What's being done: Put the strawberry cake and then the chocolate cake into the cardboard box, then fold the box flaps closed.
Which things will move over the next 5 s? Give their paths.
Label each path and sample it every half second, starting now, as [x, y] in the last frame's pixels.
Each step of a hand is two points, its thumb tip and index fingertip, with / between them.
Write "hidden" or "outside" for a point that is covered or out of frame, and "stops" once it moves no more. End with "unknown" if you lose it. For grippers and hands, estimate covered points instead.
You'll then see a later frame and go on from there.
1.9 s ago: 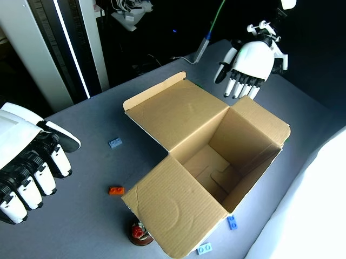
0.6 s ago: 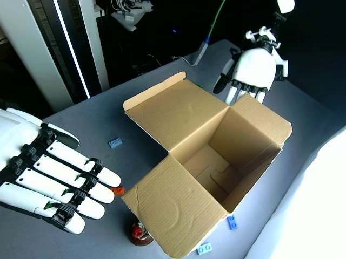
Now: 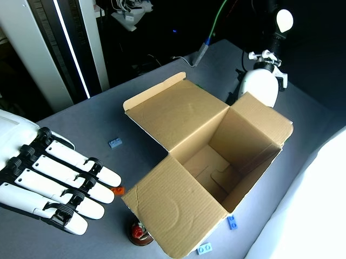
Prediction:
right hand: [227, 107]/[237, 124] [236, 110]/[246, 131] [236, 114]/[244, 132] [235, 117]/[243, 133] [234, 118]/[241, 133] [235, 119]/[241, 132] [235, 119]/[241, 131] [237, 120]/[242, 130] [237, 120]/[242, 130] [240, 119]/[245, 129] [241, 119]/[246, 128]

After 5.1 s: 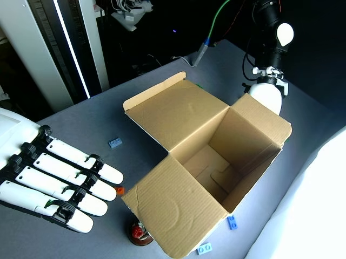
strawberry cake: hidden hidden hidden hidden hidden hidden [286, 105] [295, 101] [302, 97] [290, 93] [279, 97]
right hand: [241, 119]/[246, 128] [241, 119]/[246, 128] [242, 118]/[247, 128] [248, 113]/[254, 124] [256, 108]/[263, 120] [266, 104]/[275, 117] [276, 101]/[287, 114] [283, 98]/[296, 111] [290, 94]/[305, 107] [278, 90]/[282, 103] [268, 91]/[264, 106]

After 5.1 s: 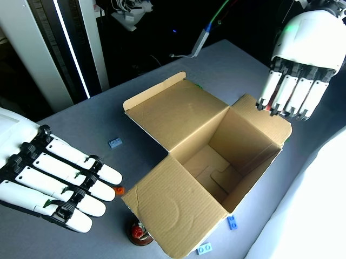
strawberry cake: [276, 99] [264, 108] [253, 119] [248, 131] [230, 148] [212, 166] [198, 180] [194, 181] stops
left hand: [72, 150]/[121, 181] [74, 153]/[118, 189] [71, 176]/[101, 243] [65, 188]/[90, 258] [79, 193]/[101, 258] [93, 197]/[113, 258] [108, 201]/[128, 258] [126, 197]/[158, 258] [134, 203]/[174, 258] [145, 209]/[178, 258] [148, 211]/[172, 249]
right hand: [266, 92]/[261, 107] [251, 98]/[234, 115] [241, 109]/[222, 130] [233, 120]/[217, 142] [229, 117]/[218, 151] [224, 114]/[218, 159] [225, 111]/[226, 165] [247, 105]/[262, 158] [263, 88]/[286, 132] [269, 80]/[294, 118] [245, 76]/[269, 110]

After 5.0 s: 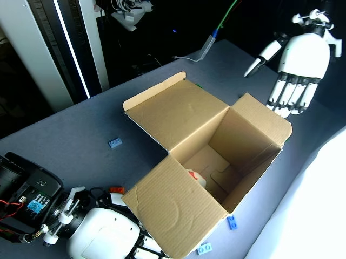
chocolate cake: [141, 232] [142, 230] [142, 226] [136, 220] [116, 205] [97, 206] [114, 195] [143, 172] hidden hidden hidden
left hand: [148, 211]/[172, 249] [146, 212]/[168, 242] [143, 212]/[159, 237] [137, 206]/[151, 232] [119, 193]/[135, 218] [99, 195]/[118, 218] [115, 184]/[140, 209] [159, 150]/[185, 171] [198, 120]/[212, 130] [215, 129]/[230, 132] [217, 138]/[233, 140]
right hand: [245, 76]/[269, 110] [229, 77]/[252, 104] [224, 80]/[247, 102] [222, 82]/[245, 101] [222, 82]/[244, 101] [221, 82]/[244, 100] [221, 83]/[244, 101] [221, 85]/[244, 101] stops

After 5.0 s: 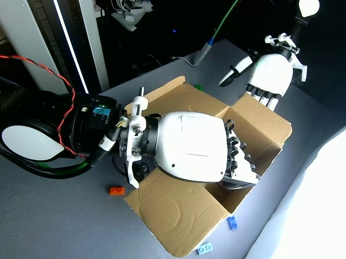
cardboard box: [205, 162] [205, 163] [205, 163] [204, 162] [205, 161] [205, 161] [200, 163] [200, 163] [200, 163] [201, 158] [203, 150]
left hand: [217, 138]/[233, 140] [214, 132]/[265, 148] [216, 127]/[281, 148] [222, 122]/[296, 153] [190, 128]/[269, 182] [138, 188]/[171, 258] [103, 223]/[111, 258] [108, 197]/[128, 230] [116, 181]/[145, 218] [131, 172]/[168, 217] [152, 152]/[198, 195]
right hand: [220, 86]/[243, 101] [220, 86]/[243, 101] [222, 86]/[246, 103] [226, 86]/[250, 104] [240, 84]/[268, 112] [245, 80]/[276, 115] [234, 81]/[255, 124] [220, 83]/[237, 127] [210, 85]/[223, 129] [207, 87]/[219, 130] [212, 88]/[224, 130]

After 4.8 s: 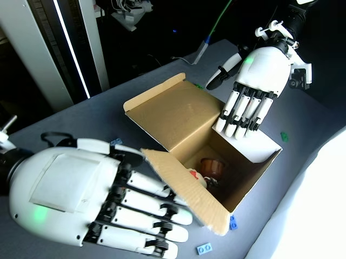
cardboard box: [203, 151] [203, 149] [205, 152] [204, 151] [204, 149] [203, 148] [203, 148] [203, 147] [202, 145] [207, 148] [215, 156]
left hand: [144, 159]/[190, 202] [165, 143]/[209, 183] [170, 140]/[213, 180] [160, 146]/[201, 189] [117, 173]/[147, 236] [94, 186]/[117, 258] [93, 183]/[115, 254] [95, 180]/[116, 248] stops
right hand: [207, 89]/[218, 131] [218, 87]/[233, 128] [233, 86]/[253, 128] [238, 84]/[258, 125] [233, 78]/[247, 117] [221, 71]/[229, 108] [204, 63]/[205, 97] [189, 57]/[187, 87] [179, 56]/[179, 83] [182, 58]/[185, 88] [192, 62]/[199, 99]

